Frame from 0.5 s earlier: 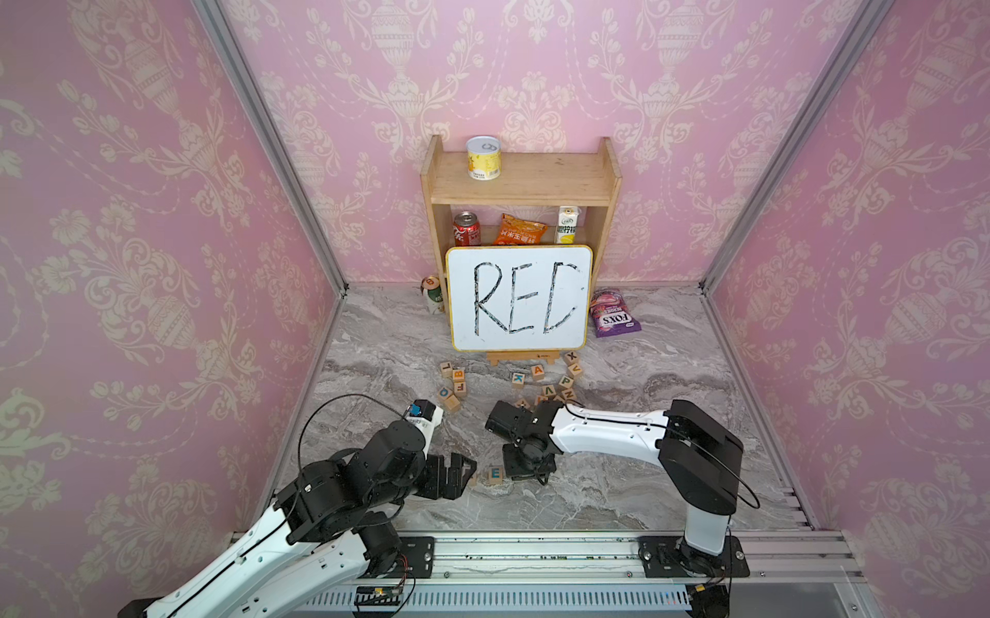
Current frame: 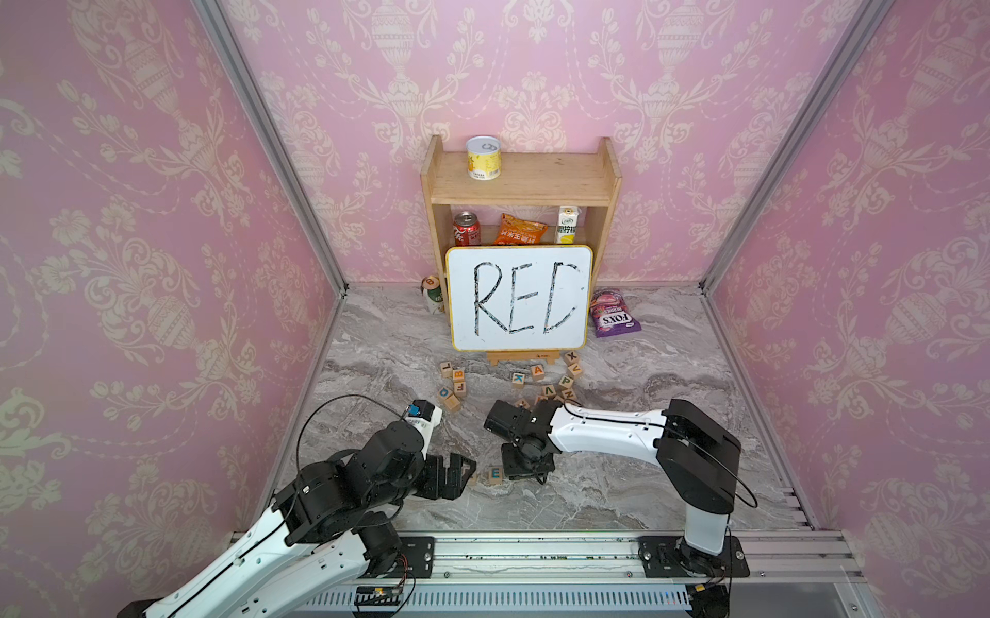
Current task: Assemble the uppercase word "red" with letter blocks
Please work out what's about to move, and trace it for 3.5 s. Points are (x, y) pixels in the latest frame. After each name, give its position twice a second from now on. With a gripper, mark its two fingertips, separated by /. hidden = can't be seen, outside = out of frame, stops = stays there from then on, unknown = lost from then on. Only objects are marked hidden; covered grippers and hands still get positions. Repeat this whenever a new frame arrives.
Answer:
robot's left gripper: (436, 461)/(475, 467) (436, 462)/(475, 468) (440, 459)/(480, 465) (434, 422)/(477, 429) (413, 397)/(454, 395) (387, 392)/(427, 387) (373, 387)/(411, 379) (372, 376)/(410, 369)
robot's right gripper: (512, 475)/(526, 474) (511, 476)/(530, 474) (510, 467)/(542, 461) (541, 429)/(581, 422) (615, 401)/(655, 403) (627, 386)/(667, 386) (631, 370)/(669, 372) (635, 360)/(673, 364)

